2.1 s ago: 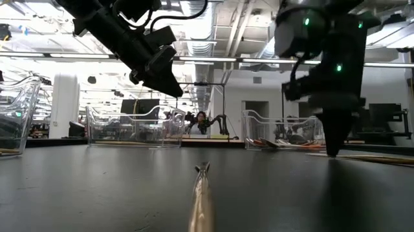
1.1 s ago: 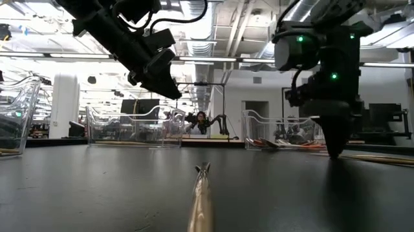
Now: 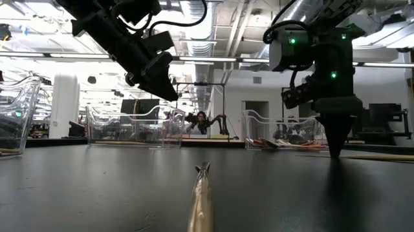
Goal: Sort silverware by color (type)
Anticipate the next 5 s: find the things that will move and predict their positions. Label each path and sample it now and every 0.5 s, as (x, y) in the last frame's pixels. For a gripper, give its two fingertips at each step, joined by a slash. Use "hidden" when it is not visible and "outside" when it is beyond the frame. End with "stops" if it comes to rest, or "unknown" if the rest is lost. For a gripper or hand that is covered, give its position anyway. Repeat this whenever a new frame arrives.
gold knife: (360, 158) (360, 158) (360, 158) (355, 155) (340, 155) (332, 157) (344, 158) (357, 159) (344, 157) (348, 157) (353, 157)
left gripper: (177, 99)/(173, 101) (177, 99)/(173, 101) (186, 90)/(182, 93) (199, 85)/(195, 88) (217, 95)/(214, 98) (239, 102)/(236, 106) (267, 115)/(263, 119) (295, 128)/(291, 131) (295, 142)/(291, 144) (283, 155)/(280, 155) (284, 158)/(281, 155)
right gripper: (335, 159)/(334, 156) (371, 131)/(367, 129) (413, 161)/(406, 156) (410, 163)/(404, 158) (378, 144)/(374, 140) (336, 122)/(332, 119) (340, 138)/(331, 134) (343, 153)/(330, 150) (321, 153)/(308, 151) (307, 157)/(303, 153) (300, 155)/(297, 151)

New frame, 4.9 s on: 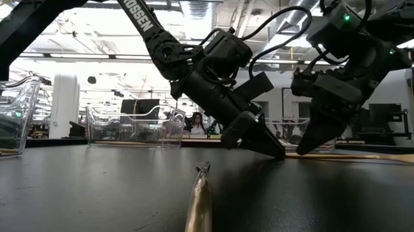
gold knife: (353, 157) (354, 157) (349, 155) (336, 139) (333, 131) (317, 111) (258, 81) (192, 74) (165, 84) (152, 92) (145, 110)
left gripper: (283, 158)/(281, 155) (287, 158)/(284, 155) (278, 157)/(276, 154) (272, 136)/(270, 134) (271, 128)/(269, 127) (257, 117)/(254, 116) (204, 78)/(201, 79) (147, 50)/(144, 53) (132, 50)/(130, 53) (131, 55)/(128, 58) (132, 62)/(128, 65)
right gripper: (301, 155)/(298, 151) (297, 155)/(294, 151) (294, 117)/(290, 115) (322, 124)/(318, 121) (330, 145)/(323, 142) (309, 131)/(305, 129) (253, 97)/(250, 94) (191, 87)/(188, 85) (164, 97)/(161, 94) (150, 104)/(147, 101) (168, 97)/(164, 95)

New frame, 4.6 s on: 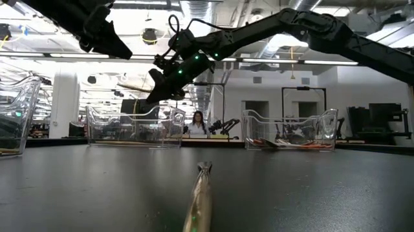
gold knife: (151, 92) (144, 112) (136, 133) (133, 143) stops
left gripper: (131, 55)/(128, 58) (132, 63)/(128, 66) (132, 71)/(128, 74) (152, 71)/(149, 75) (188, 66)/(185, 70) (191, 64)/(189, 69) (194, 58)/(192, 63) (195, 55)/(193, 60) (195, 55)/(193, 60) (195, 55)/(193, 60) (210, 52)/(206, 45)
right gripper: (149, 104)/(146, 101) (171, 96)/(167, 94) (194, 88)/(188, 87) (245, 85)/(232, 75) (317, 85)/(292, 61) outside outside outside outside outside outside

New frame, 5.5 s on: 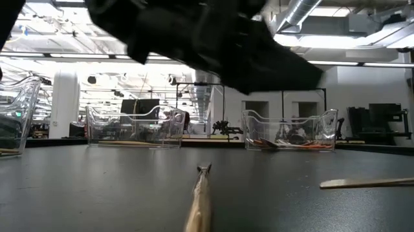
gold knife: (374, 183) (374, 183) (376, 183) (379, 185) (392, 198) (404, 210) hidden hidden hidden hidden (314, 171)
left gripper: (318, 85)/(322, 74) (385, 121)/(388, 111) (383, 152)/(387, 143) (378, 179)/(382, 171) (380, 180)/(385, 171) (382, 180)/(387, 172) (392, 172)/(395, 163) (405, 160)/(405, 150) (413, 158)/(411, 148) (411, 176)/(411, 168) (401, 176)/(400, 168)

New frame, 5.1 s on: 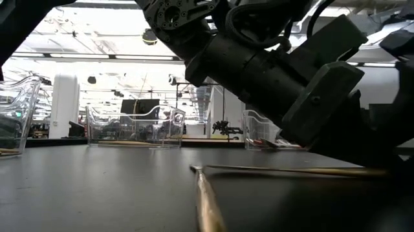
gold knife: (314, 171) (311, 171) (305, 171) (305, 169) (305, 168) (306, 168) (309, 168) (312, 168) (336, 129) (290, 105) (206, 98)
gold knife: (206, 198) (219, 198) (224, 199) (234, 199) (242, 199) stops
left gripper: (398, 174)/(396, 166) (366, 152)/(364, 145) (338, 162)/(335, 159) (337, 165)/(332, 163) (341, 165)/(335, 162) (336, 165)/(330, 163) (301, 159)/(295, 158) (251, 142)/(245, 142) (232, 110)/(228, 110) (187, 74)/(183, 76) (144, 67)/(140, 69)
right gripper: (398, 178)/(375, 153) (372, 177)/(357, 152) (366, 177)/(353, 153) (358, 175)/(345, 155) (351, 173)/(339, 159) (356, 174)/(346, 165) (356, 176)/(348, 168) (359, 174)/(351, 168) (353, 133)/(347, 128) (290, 106)/(286, 103) (211, 101)/(208, 99)

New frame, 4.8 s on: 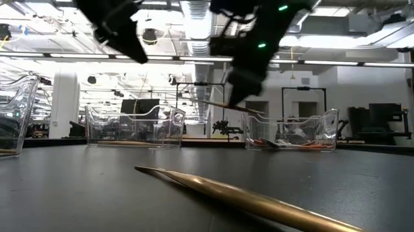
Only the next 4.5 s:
gold knife: (229, 107) (173, 86) (162, 102) (137, 144) (137, 144) (137, 144) (137, 144) (137, 144) hidden hidden
gold knife: (245, 200) (245, 200) (245, 200) (245, 200) (245, 200) (244, 199) (240, 194) (206, 190) (169, 196) (197, 201)
left gripper: (146, 61)/(142, 63) (142, 76)/(137, 79) (140, 78)/(136, 81) (142, 80)/(139, 80) (152, 96)/(156, 88) (172, 130)/(190, 128) (164, 146)/(191, 144) (111, 146)/(166, 151) (113, 173)/(167, 172) (120, 193)/(162, 184)
right gripper: (232, 108)/(229, 106) (180, 90)/(177, 88) (158, 101)/(155, 98) (184, 92)/(179, 90) (233, 93)/(229, 90) (258, 82)/(254, 79) (269, 79)/(265, 75) (273, 78)/(269, 73) (272, 75)/(268, 70) (278, 94)/(274, 90)

